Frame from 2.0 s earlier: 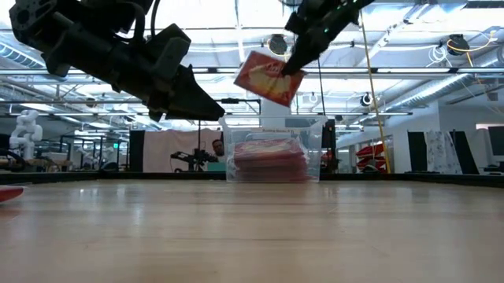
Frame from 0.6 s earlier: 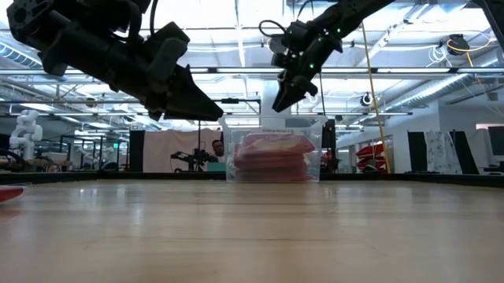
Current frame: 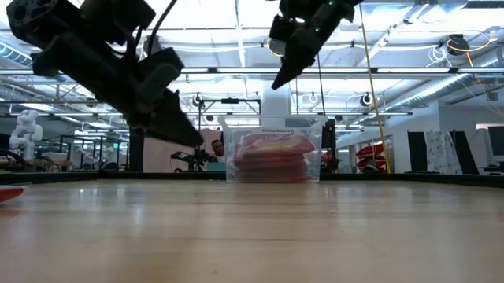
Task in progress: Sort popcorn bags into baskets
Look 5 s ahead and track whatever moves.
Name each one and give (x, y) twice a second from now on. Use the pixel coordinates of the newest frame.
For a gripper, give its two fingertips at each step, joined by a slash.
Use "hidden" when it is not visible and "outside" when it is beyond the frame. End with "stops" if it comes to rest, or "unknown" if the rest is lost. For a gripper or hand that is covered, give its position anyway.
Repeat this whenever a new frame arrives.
red popcorn bag: (5, 193) (5, 193) (5, 193) (4, 195) (36, 187) (140, 154) (183, 133) (187, 128) (193, 128) (206, 138) (220, 148)
robot's left gripper: (199, 143)/(203, 141) (135, 136)/(129, 128) (40, 173)/outside (10, 206)/outside (15, 188)/(14, 188) (148, 111)/(148, 111) (177, 81)/(177, 81) (182, 73)/(182, 73) (182, 73)/(182, 71) (182, 78)/(185, 68) (192, 117)/(190, 109)
robot's right gripper: (274, 84)/(273, 87) (289, 111)/(288, 113) (292, 96)/(291, 100) (288, 95)/(287, 98) (283, 86)/(282, 90) (252, 85)/(258, 96) (229, 124)/(241, 136) (231, 141)/(233, 143) (239, 139)/(239, 139) (264, 117)/(264, 117) (264, 115)/(264, 115)

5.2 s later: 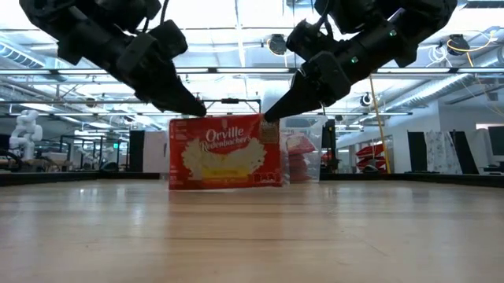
red popcorn bag: (226, 153) (234, 152) (233, 152) (234, 140) (247, 98) (264, 63) (278, 83) (272, 110) (269, 130) (270, 141) (270, 141)
robot's left gripper: (205, 115)/(204, 112) (209, 116)/(210, 112) (213, 136)/(213, 126) (213, 125)/(213, 124) (231, 82)/(231, 81) (247, 49)/(248, 49) (268, 73)/(268, 72) (260, 100)/(261, 99) (253, 114)/(256, 112) (245, 112)/(251, 110) (265, 80)/(267, 77)
robot's right gripper: (265, 117)/(265, 117) (271, 118)/(271, 118) (271, 119)/(271, 119) (280, 106)/(280, 106) (307, 78)/(306, 78) (330, 112)/(327, 113) (344, 122)/(340, 123) (343, 122)/(340, 123) (343, 121)/(339, 123) (343, 121)/(340, 123) (353, 125)/(348, 130)

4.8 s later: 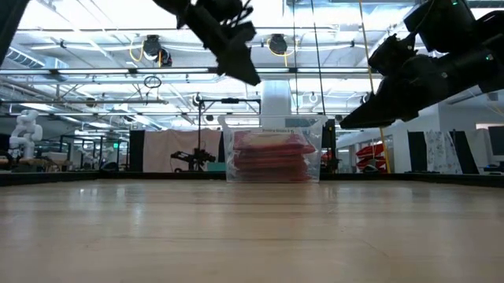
red popcorn bag: hidden hidden hidden hidden hidden hidden (499, 208) (498, 203) (496, 201) (491, 197) (492, 196)
robot's left gripper: (255, 87)/(259, 84) (278, 76)/(281, 73) (281, 67)/(284, 60) (274, 25)/(278, 12) (257, 11)/outside (257, 17)/(262, 3) (260, 42)/(266, 32) (246, 77)/(253, 70) (247, 78)/(253, 71) (247, 79)/(253, 72) (244, 83)/(250, 77)
robot's right gripper: (344, 121)/(341, 125) (401, 141)/(390, 147) outside outside outside outside (392, 92)/(392, 92) outside outside outside (364, 138)/(360, 140)

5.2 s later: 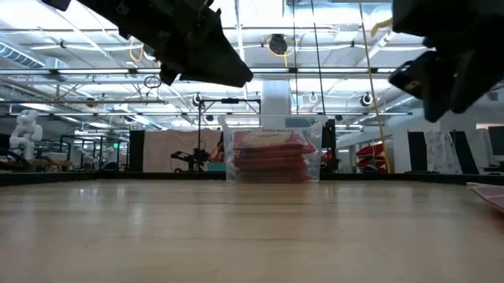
red popcorn bag: (496, 197) (496, 197) (495, 201) (467, 191) (398, 159) (349, 138) (343, 136) (305, 128) (275, 128) (269, 129) (273, 108)
robot's left gripper: (244, 83)/(250, 77) (246, 85)/(253, 80) (245, 86)/(252, 81) (249, 83)/(255, 77) (271, 75)/(278, 65) (302, 114)/(323, 92) (319, 134)/(326, 130) (275, 107)/(276, 106) (246, 112)/(246, 111) (240, 116)/(240, 116) (230, 118)/(234, 118)
robot's right gripper: (441, 113)/(423, 121) (496, 163)/(451, 181) outside/(491, 211) (433, 165)/(433, 165) (369, 111)/(369, 111) (345, 81)/(345, 81) (343, 83)/(343, 83) (359, 61)/(358, 63) (318, 46)/(316, 62) (288, 109)/(286, 113) (286, 111)/(285, 112)

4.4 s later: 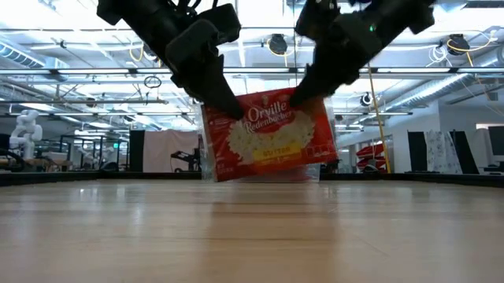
red popcorn bag: (269, 134) (272, 112) (275, 90) (279, 68) (272, 87) (265, 105) (266, 115) (268, 124) (269, 134) stops
robot's left gripper: (241, 115)/(241, 115) (235, 118)/(237, 117) (210, 69)/(218, 64) (203, 61)/(209, 57) (211, 58)/(218, 51) (211, 58)/(217, 51) (212, 58)/(218, 51) (212, 58)/(218, 51) (229, 28)/(234, 21) (222, 28)/(225, 25) (223, 35)/(224, 34)
robot's right gripper: (288, 101)/(286, 106) (286, 111)/(286, 112) (296, 82)/(295, 83) (298, 55)/(298, 56) (280, 55)/(280, 56) (278, 92)/(278, 93) (278, 104)/(279, 105) (281, 102)/(282, 105) (297, 59)/(297, 62) (322, 41)/(321, 41) (339, 56)/(339, 56)

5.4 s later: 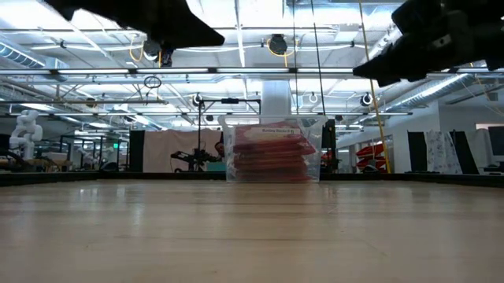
robot's left gripper: (224, 40)/(224, 39) (214, 60)/(214, 60) (184, 68)/(183, 68) (161, 67)/(161, 66) (148, 72)/(147, 72) (144, 62)/(144, 62) (136, 53)/(135, 52) (127, 54)/(127, 54) (123, 61)/(123, 61) (119, 57)/(119, 57) (117, 65)/(116, 65)
robot's right gripper: (354, 68)/(354, 68) (372, 82)/(372, 82) (381, 86)/(381, 86) (385, 82)/(385, 82) (390, 73)/(390, 73) (395, 76)/(395, 76) (398, 74)/(398, 74) (399, 67)/(399, 67) stops

